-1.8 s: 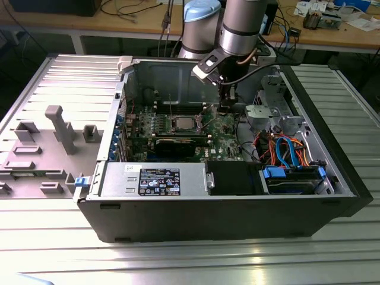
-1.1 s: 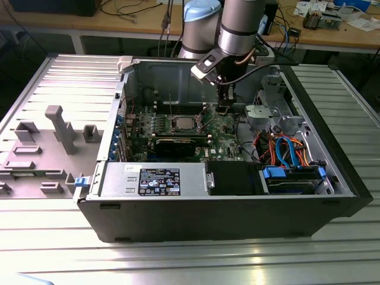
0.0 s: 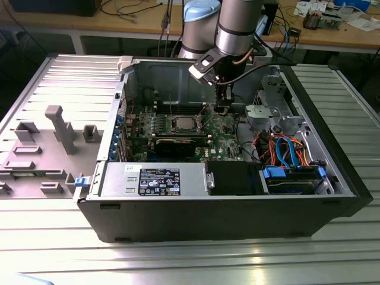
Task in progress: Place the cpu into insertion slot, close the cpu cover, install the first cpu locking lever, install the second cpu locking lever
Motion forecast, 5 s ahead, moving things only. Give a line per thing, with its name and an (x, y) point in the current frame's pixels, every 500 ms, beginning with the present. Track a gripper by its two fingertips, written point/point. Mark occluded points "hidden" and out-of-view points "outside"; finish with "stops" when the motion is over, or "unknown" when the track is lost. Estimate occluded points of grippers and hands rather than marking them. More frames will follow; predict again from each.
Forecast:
gripper: (219, 111)/(219, 111) (218, 111)/(218, 111) (217, 111)/(217, 111) (216, 111)/(216, 111) (215, 111)/(215, 111) (214, 111)/(214, 111) (213, 111)/(213, 111) (213, 111)/(213, 111) (212, 111)/(212, 111) stops

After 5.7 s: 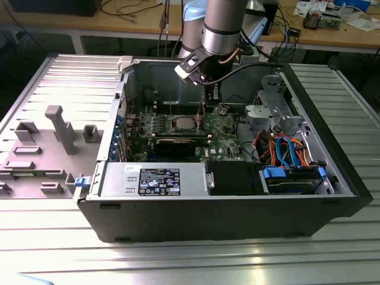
metal CPU socket cover: (200, 114) (194, 117) (189, 121) (185, 123) stops
gripper: (208, 111)/(208, 111) (205, 111)/(205, 111) (203, 111)/(203, 111) (202, 111)/(202, 111) (199, 111)/(199, 111) (195, 111)/(195, 111) (191, 111)/(190, 111) (188, 112)/(188, 112) (179, 113)/(179, 113) (177, 115)/(177, 115) (177, 117)/(177, 117)

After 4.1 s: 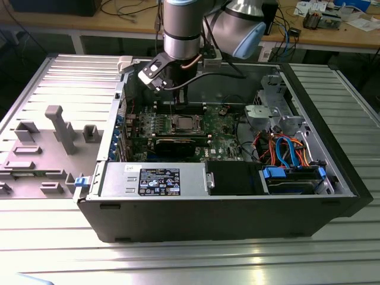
gripper: (178, 114)/(178, 113) (177, 115)/(177, 115) (177, 117)/(177, 117) (177, 120)/(177, 120) (176, 121)/(176, 121) (176, 122)/(176, 121) (176, 122)/(176, 122) (177, 121)/(177, 121) (181, 121)/(181, 121) (186, 121)/(186, 121) (186, 121)/(186, 121)

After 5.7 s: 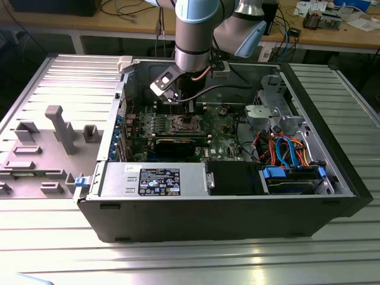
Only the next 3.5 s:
gripper: (186, 121)/(186, 121) (186, 120)/(186, 120) (187, 118)/(187, 118) (187, 116)/(187, 116) (187, 115)/(187, 115) (187, 113)/(187, 113) (187, 110)/(187, 110) (187, 109)/(187, 109)

